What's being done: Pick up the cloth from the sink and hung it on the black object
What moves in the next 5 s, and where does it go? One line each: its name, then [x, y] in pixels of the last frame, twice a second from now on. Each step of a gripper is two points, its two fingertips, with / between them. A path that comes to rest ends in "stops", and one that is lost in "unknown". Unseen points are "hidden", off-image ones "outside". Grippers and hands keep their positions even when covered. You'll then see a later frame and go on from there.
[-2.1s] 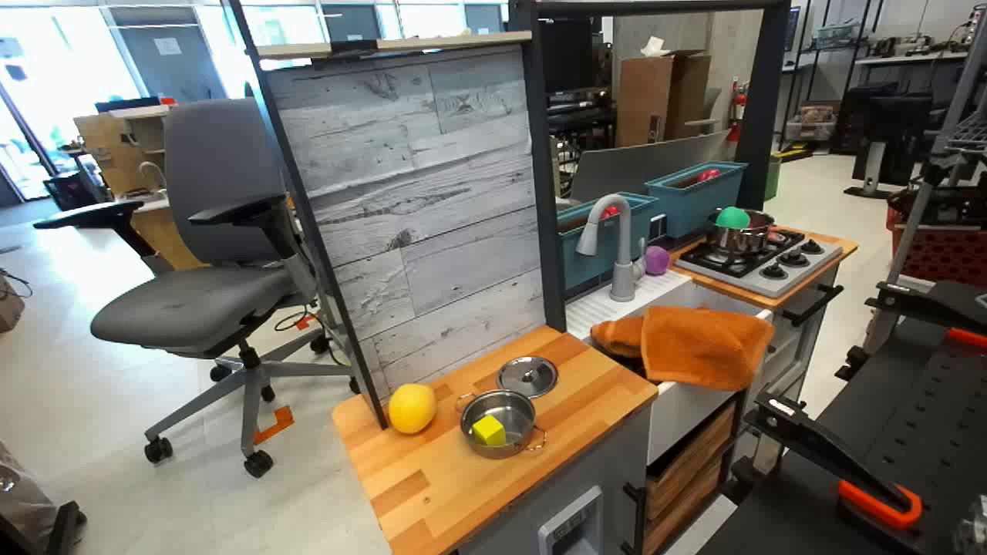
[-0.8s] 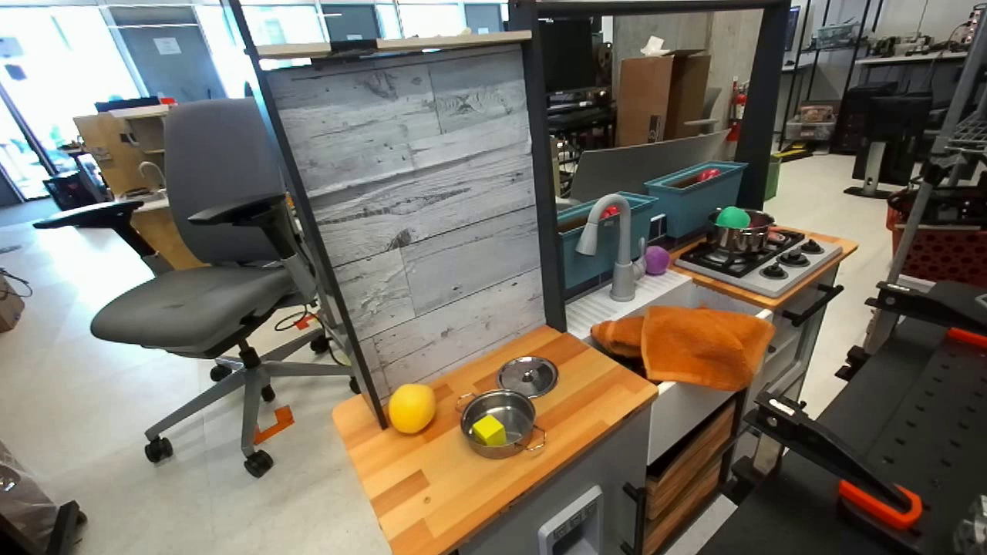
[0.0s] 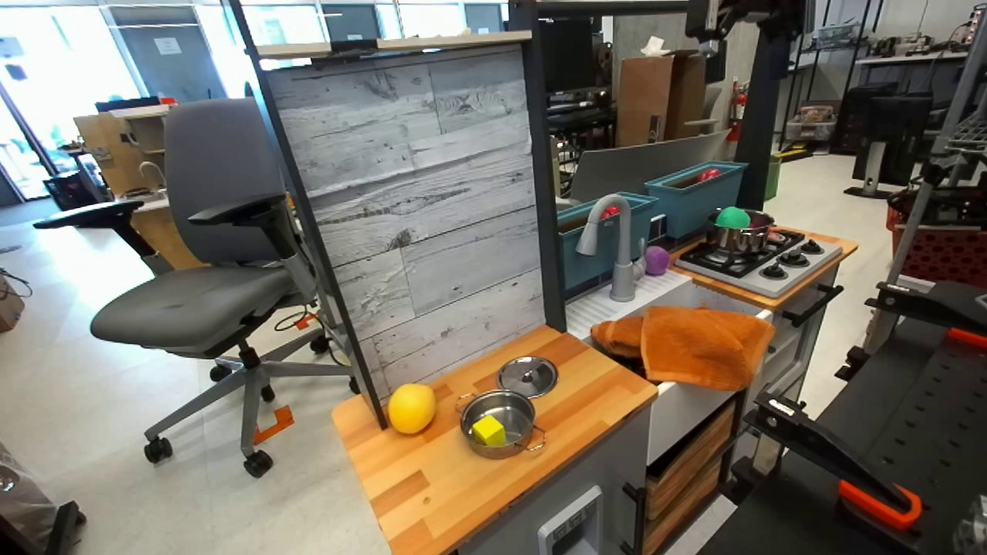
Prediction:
orange cloth: [691, 344] [691, 344] [691, 344] [691, 344] [691, 345] [691, 347] [692, 345] [693, 343] [681, 288] [650, 186] hidden
gripper: [777, 80]/[719, 83] [730, 200]/[690, 197] [718, 261]/[682, 260] [674, 288]/[637, 287] [702, 303]/[662, 310] [714, 316]/[673, 324] [717, 320]/[684, 326] [708, 319]/[699, 321] [670, 240]/[668, 240] [623, 127]/[621, 126] outside

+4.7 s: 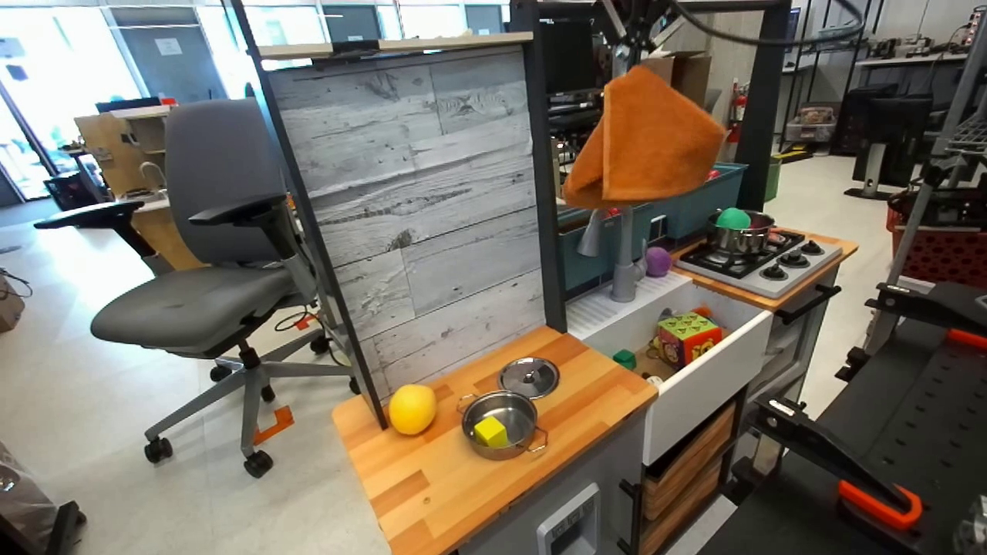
orange cloth: [646, 142] hidden hidden hidden [601, 0] hidden hidden [547, 0] [568, 5] [583, 13] [588, 19]
gripper: [632, 79]/[630, 79] outside outside outside outside outside outside outside outside outside outside

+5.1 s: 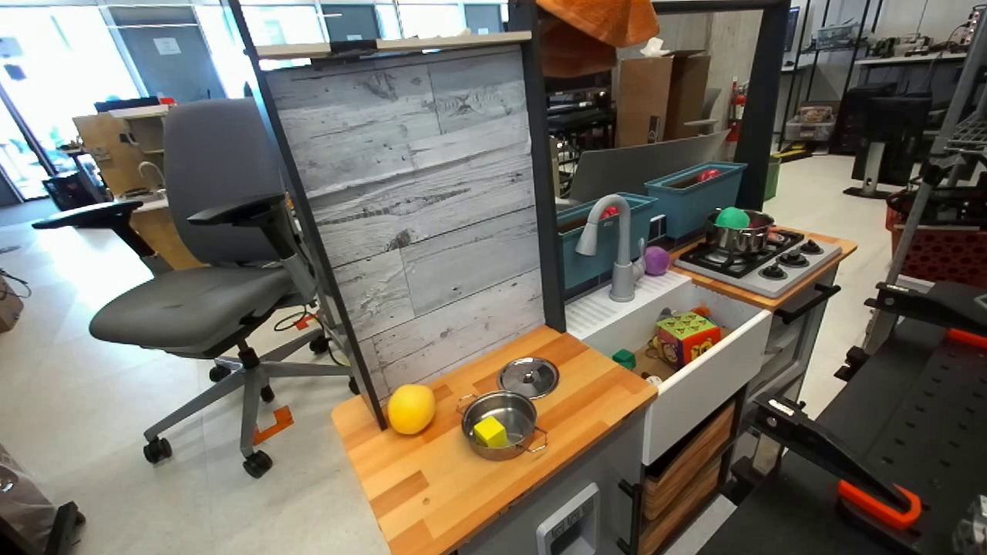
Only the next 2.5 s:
orange cloth: [589, 20] [611, 26] [622, 29] [615, 30] [611, 35] [612, 40]

